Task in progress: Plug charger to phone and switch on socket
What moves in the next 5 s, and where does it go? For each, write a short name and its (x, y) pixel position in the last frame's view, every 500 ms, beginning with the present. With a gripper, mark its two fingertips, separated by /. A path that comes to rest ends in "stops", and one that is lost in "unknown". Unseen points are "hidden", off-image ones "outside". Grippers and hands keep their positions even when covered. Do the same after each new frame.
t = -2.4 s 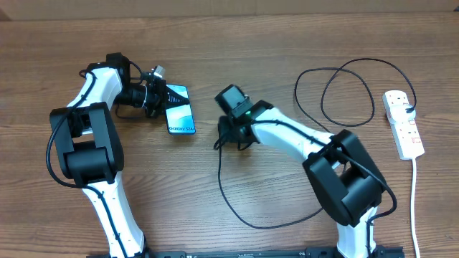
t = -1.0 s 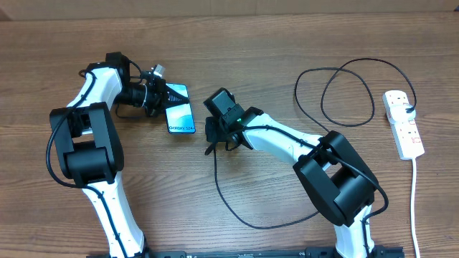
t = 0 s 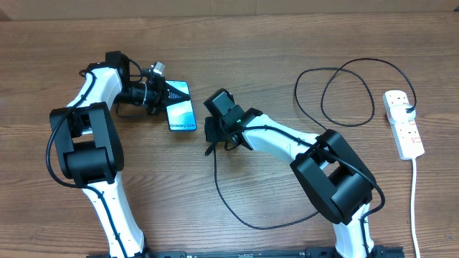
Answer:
Galaxy S24+ phone: (180, 105) (181, 97) (185, 89) (190, 82) (192, 70) (196, 68) (201, 69) (204, 70) (199, 68) (196, 67) (195, 64)
robot's left gripper: (187, 98)/(187, 98) (189, 93)/(189, 93) (188, 71)/(188, 71) (195, 73)/(195, 72) (200, 55)/(200, 55) (204, 57)/(204, 57) (212, 59)/(212, 59) (212, 59)/(212, 59) (207, 57)/(207, 57) (204, 56)/(204, 56) (204, 54)/(204, 54)
robot's right gripper: (214, 131)/(214, 131) (216, 128)/(216, 128) (216, 117)/(216, 117) (213, 126)/(213, 126) (211, 123)/(211, 123) (210, 120)/(210, 120) (210, 120)/(210, 120) (210, 120)/(210, 120) (210, 115)/(210, 115) (208, 106)/(208, 106) (207, 103)/(207, 103)

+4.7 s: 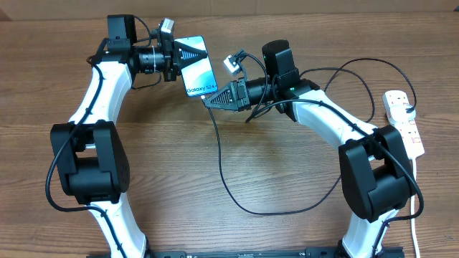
Galaxy S24+ phone: (196, 67) (195, 63) (193, 62) (191, 62) (191, 61) (191, 60) (191, 59) (191, 59) (188, 58) stops
black charger cable: (316, 129) (316, 129) (315, 128) (313, 127) (313, 127) (313, 127) (313, 127) (313, 127) (313, 126) (311, 126) (306, 127)
robot's left gripper: (204, 56)/(204, 56) (203, 52)/(203, 52) (200, 51)/(200, 51) (199, 51)/(199, 51) (199, 50)/(199, 50) (199, 50)/(199, 50) (199, 49)/(199, 48) (199, 48)/(199, 48) (198, 48)/(198, 48) (192, 46)/(192, 46) (193, 46)/(193, 46)
robot's right gripper: (207, 104)/(207, 104) (207, 104)/(207, 104) (206, 100)/(206, 100) (206, 97)/(206, 97) (205, 96)/(205, 96) (205, 95)/(205, 95) (205, 97)/(205, 97) (204, 94)/(204, 94) (204, 92)/(204, 92) (193, 92)/(193, 92) (189, 92)/(189, 92)

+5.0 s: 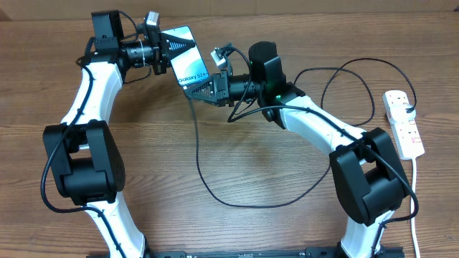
Galaxy S24+ phone: (185, 57) (181, 56) (175, 54) (176, 55) (165, 67) (152, 86) (150, 103) (152, 109) (155, 111) stops
black charger cable: (306, 127) (313, 124) (315, 121) (313, 126) (313, 129) stops
robot's left gripper: (193, 46)/(193, 46) (187, 46)/(187, 45) (184, 44)/(184, 44) (179, 44)/(179, 44) (176, 59)/(176, 59) (141, 84)/(141, 83) (152, 98)/(152, 98) (151, 105)/(151, 105) (158, 105)/(158, 105) stops
robot's right gripper: (189, 92)/(189, 92) (200, 82)/(200, 82) (197, 78)/(197, 78) (197, 80)/(197, 80) (227, 103)/(230, 104) (197, 103)/(220, 99) (197, 108)/(219, 101) (201, 115)/(222, 108) (198, 102)/(208, 97) (195, 112)/(206, 106) (199, 115)/(199, 115)

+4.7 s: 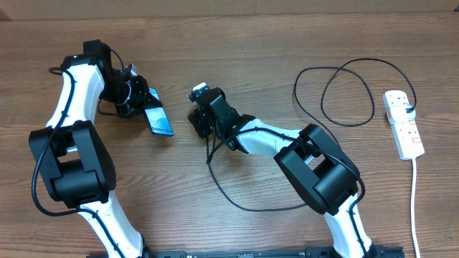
Galaxy S24+ phone: (157, 111) (157, 111) (156, 109) (156, 109) (156, 108) (157, 105) (163, 85) (175, 53) (190, 50) (193, 48) (192, 43)
black charger cable: (313, 129) (316, 131) (326, 134) (332, 136) (333, 137) (333, 138) (330, 136) (320, 130) (316, 127) (313, 125) (311, 123)
robot's left gripper: (158, 106)/(158, 106) (158, 105)/(158, 105) (157, 103)/(158, 103) (158, 103)/(158, 103) (157, 103)/(157, 102) (157, 102)/(157, 102) (171, 67)/(171, 67) (185, 40)/(185, 40) (202, 40)/(202, 40) (203, 39)/(203, 39) (203, 32)/(203, 32)
robot's right gripper: (193, 117)/(202, 111) (207, 114)/(207, 114) (246, 117)/(246, 117) (263, 131)/(263, 131) (260, 131)/(264, 129) (263, 132)/(263, 132) (237, 120)/(237, 120) (212, 107)/(212, 107) (206, 96)/(206, 96) (204, 90)/(204, 90) (202, 83)/(202, 83)

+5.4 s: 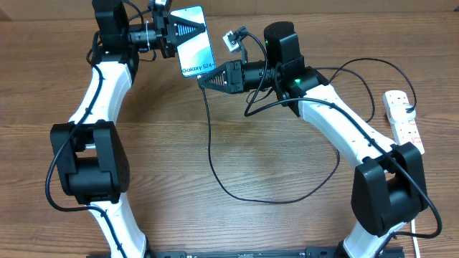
Galaxy S24+ phone: (193, 42) (192, 41) (193, 41) (193, 41) (193, 40) (193, 40) (193, 40) (192, 38) (192, 37) (210, 49) (209, 50)
robot's left gripper: (204, 31)/(204, 31) (203, 31)/(203, 31) (204, 30)/(204, 30) (204, 31)/(204, 30) (204, 30)/(204, 30) (204, 30)/(204, 30) (204, 30)/(204, 30) (203, 29)/(203, 28) (204, 27)/(204, 27) (227, 42)/(227, 42) (222, 41)/(222, 41)
robot's right gripper: (202, 82)/(202, 82) (204, 79)/(204, 79) (204, 80)/(204, 80) (204, 79)/(204, 79) (204, 79)/(204, 79) (204, 79)/(204, 79) (204, 78)/(204, 78) (203, 74)/(203, 74) (204, 73)/(204, 73) (205, 59)/(213, 63) (213, 61)/(221, 68)

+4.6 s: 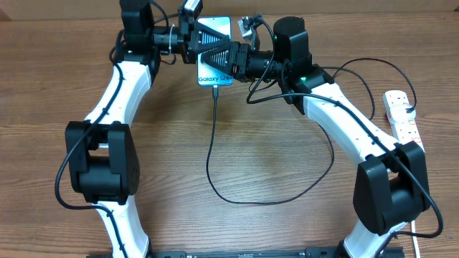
Galaxy S24+ phone: (214, 52) (208, 49) (195, 46) (197, 47) (204, 51) (213, 55) (217, 57) (216, 56) (211, 52) (208, 50) (208, 50)
robot's left gripper: (226, 42)/(226, 42) (217, 39)/(217, 39) (205, 36)/(205, 36) (210, 38)/(210, 38) (216, 42)/(216, 42) (223, 46)/(223, 45) (229, 48)/(229, 48) (229, 47)/(229, 46) (219, 41)/(219, 41) stops
robot's right gripper: (204, 59)/(214, 64) (221, 62)/(227, 69) (242, 86)/(245, 97) (244, 104)/(249, 108) (241, 109)/(241, 109) (243, 115)/(243, 115) (239, 108)/(243, 108) (225, 102)/(226, 102) (219, 92)/(221, 94) (212, 88)/(213, 90) (210, 91)/(211, 91)

